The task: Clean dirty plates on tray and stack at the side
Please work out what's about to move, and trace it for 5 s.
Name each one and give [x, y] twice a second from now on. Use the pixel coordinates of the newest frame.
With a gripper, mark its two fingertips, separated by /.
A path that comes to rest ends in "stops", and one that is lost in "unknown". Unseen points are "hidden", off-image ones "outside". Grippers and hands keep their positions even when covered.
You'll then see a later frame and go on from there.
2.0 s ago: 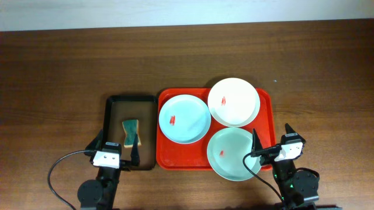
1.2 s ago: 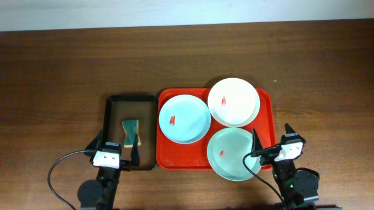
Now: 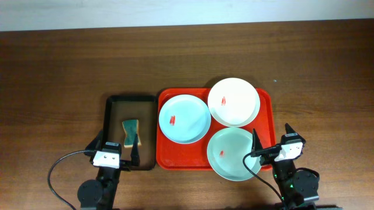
robot's left gripper: [103, 130]/[135, 135] [104, 130]/[136, 135] [113, 129]/[145, 143] [116, 116]/[145, 118] [132, 128]/[132, 128] [133, 123]/[149, 122] [138, 131]/[143, 130] [138, 131]/[144, 130] [138, 130]/[144, 129] [137, 129]/[143, 129] [133, 130]/[141, 129]
robot's right gripper: [255, 130]/[285, 125] [255, 129]/[284, 126] [262, 129]/[289, 129] [240, 118]/[266, 122] [228, 119]/[249, 125] [214, 118]/[234, 120] [207, 121]/[212, 121] [210, 119]/[211, 119] [207, 119]/[211, 119] [211, 125]/[211, 125] [210, 123]/[212, 123]

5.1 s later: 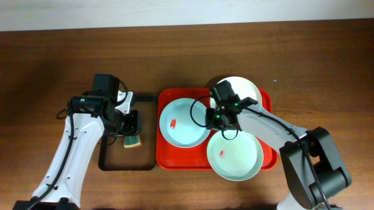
green and yellow sponge: [131, 133] [131, 133] [131, 133] [131, 133] [132, 134] [134, 127] [133, 121] [160, 109] [179, 119] [176, 120] [176, 121]
robot's left gripper: [133, 130]/[141, 129] [133, 130]/[141, 129] [132, 130]/[140, 129] [128, 134]/[135, 132] [133, 135]/[133, 135] [134, 126]/[134, 126] [134, 123]/[134, 123] [169, 115]/[169, 115] [182, 122]/[182, 122] stops

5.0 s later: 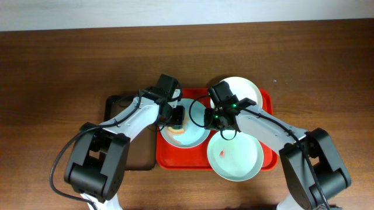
green and yellow sponge: [176, 121] [181, 125] [178, 121] [177, 122] [159, 128] [147, 132] [160, 125] [172, 119] [173, 116] [157, 111] [146, 122]
robot's left gripper: [179, 122]/[179, 122] [181, 118]/[181, 118] [180, 124]/[180, 124] [187, 126]/[187, 126] [155, 117]/[155, 117] [143, 135]/[143, 135] [172, 118]/[172, 118] [179, 112]/[179, 112] [180, 115]/[180, 115] [176, 119]/[176, 119] [131, 140]/[136, 140]

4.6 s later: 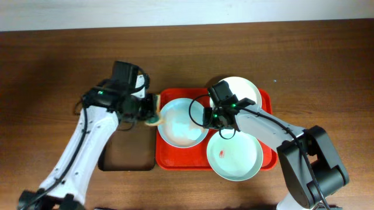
light blue plate: [183, 122] [183, 122] [183, 122] [176, 118] [159, 107] [135, 94] [142, 95] [149, 96] [165, 97] [216, 104] [267, 110]
green and yellow sponge: [154, 110] [145, 125] [136, 139] [134, 142] stops
robot's left gripper: [156, 112]/[156, 112] [126, 141]/[141, 139] [99, 116]/[126, 104] stops
robot's right gripper: [208, 122]/[208, 122] [207, 122]/[209, 122] [205, 122]/[210, 122] [208, 123]/[208, 123] [187, 107]/[187, 107] [162, 86]/[163, 86] [142, 66]/[142, 66] [147, 70]/[147, 70] [195, 85]/[195, 85] [324, 120]/[325, 120] [319, 131]/[319, 131]

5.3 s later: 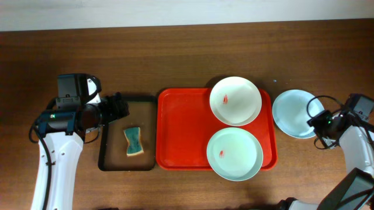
pale green plate: [235, 154] [235, 154] [233, 154] [226, 151] [226, 151] [193, 145] [193, 138] stops
robot's right gripper: [311, 122]/[320, 135] [258, 148]/[273, 154] [262, 161]/[262, 161] [251, 159]/[254, 160] [251, 159]/[253, 160] [220, 141]/[220, 141] [206, 130]/[232, 129] stops

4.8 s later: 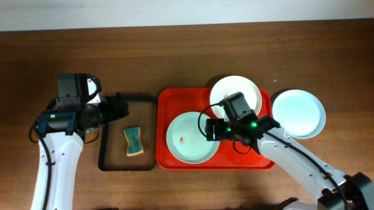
green and yellow sponge: [134, 142] [134, 142] [134, 142] [134, 142] [134, 142] [134, 142] [134, 142] [134, 142] [134, 142] [134, 138] [155, 132]
robot's left gripper: [99, 116]/[126, 104] [99, 116]/[126, 104] [99, 116]/[126, 104] [99, 116]/[126, 104] [99, 116]/[126, 104] [99, 116]/[126, 104] [99, 116]/[126, 104] [120, 135]/[135, 131] [130, 143]/[138, 142] [127, 127]/[127, 127] [163, 125]/[163, 125]
robot's right gripper: [206, 130]/[232, 129] [206, 130]/[232, 129] [206, 130]/[232, 129] [196, 117]/[220, 110] [215, 117]/[242, 109] [211, 128]/[228, 125] [218, 137]/[218, 137] [218, 137]/[219, 137] [218, 137]/[219, 137] [218, 137]/[218, 137] [210, 135]/[217, 136]

